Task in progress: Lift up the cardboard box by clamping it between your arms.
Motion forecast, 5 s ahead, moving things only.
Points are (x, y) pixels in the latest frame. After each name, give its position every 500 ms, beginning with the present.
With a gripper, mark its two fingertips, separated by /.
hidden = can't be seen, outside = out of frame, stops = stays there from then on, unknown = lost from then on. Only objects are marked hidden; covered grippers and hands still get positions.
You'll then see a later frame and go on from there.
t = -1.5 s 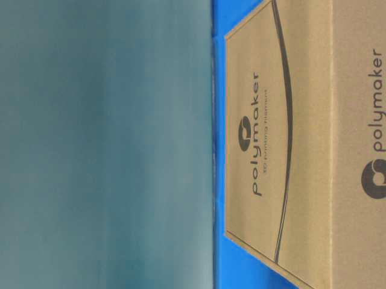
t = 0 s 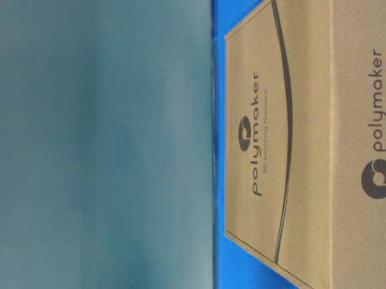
brown cardboard box: (316, 141) (316, 141) (316, 141) (317, 142) (311, 138) (233, 140) (71, 138) (30, 137) (47, 136) (96, 138) (158, 139)
left gripper: outside outside (279, 264)/(288, 271) (281, 262)/(289, 269) (272, 257)/(280, 263) (179, 265)/(184, 273) outside outside outside outside (130, 261)/(132, 270)
right gripper: outside outside outside (281, 17)/(289, 11) (279, 16)/(287, 10) (196, 13)/(202, 6) outside outside outside outside (137, 6)/(140, 1)

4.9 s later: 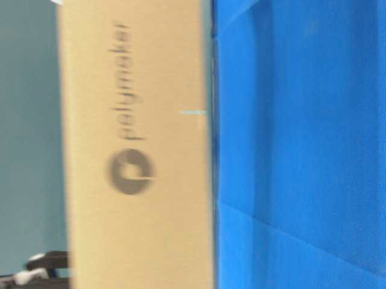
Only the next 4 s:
brown cardboard box: (138, 138) (255, 140) (295, 143) (314, 141) stops
left gripper: (113, 260)/(115, 269) (208, 264)/(215, 272) (250, 266)/(258, 273) (272, 260)/(280, 267) (271, 267)/(279, 272) (270, 272)/(278, 275) outside outside outside
right gripper: (122, 5)/(125, 0) (204, 13)/(210, 6) (248, 19)/(256, 12) (274, 17)/(282, 10) outside outside outside outside outside

